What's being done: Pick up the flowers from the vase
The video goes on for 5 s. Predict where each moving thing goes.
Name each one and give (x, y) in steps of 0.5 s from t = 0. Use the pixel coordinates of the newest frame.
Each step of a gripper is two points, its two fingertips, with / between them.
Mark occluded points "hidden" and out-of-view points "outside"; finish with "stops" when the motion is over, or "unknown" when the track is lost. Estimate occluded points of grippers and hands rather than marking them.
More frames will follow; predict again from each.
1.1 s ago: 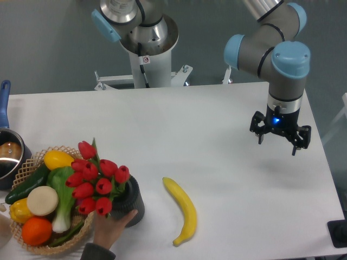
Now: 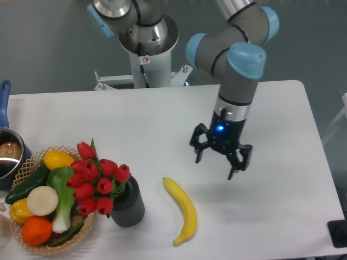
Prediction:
bouquet of red tulips: (102, 183) (102, 183) (102, 183) (103, 183) (105, 184) (106, 171) (110, 153) (132, 144) (171, 148) (220, 174) (242, 178)
gripper: (230, 176)/(200, 161) (178, 188)/(151, 166) (150, 189)/(126, 164) (123, 195)/(103, 167) (118, 184)/(118, 184) (116, 174)/(116, 174) (118, 157)/(118, 157) (129, 147)/(129, 147) (179, 149)/(179, 149) (234, 174)/(234, 174) (261, 165)/(261, 165)

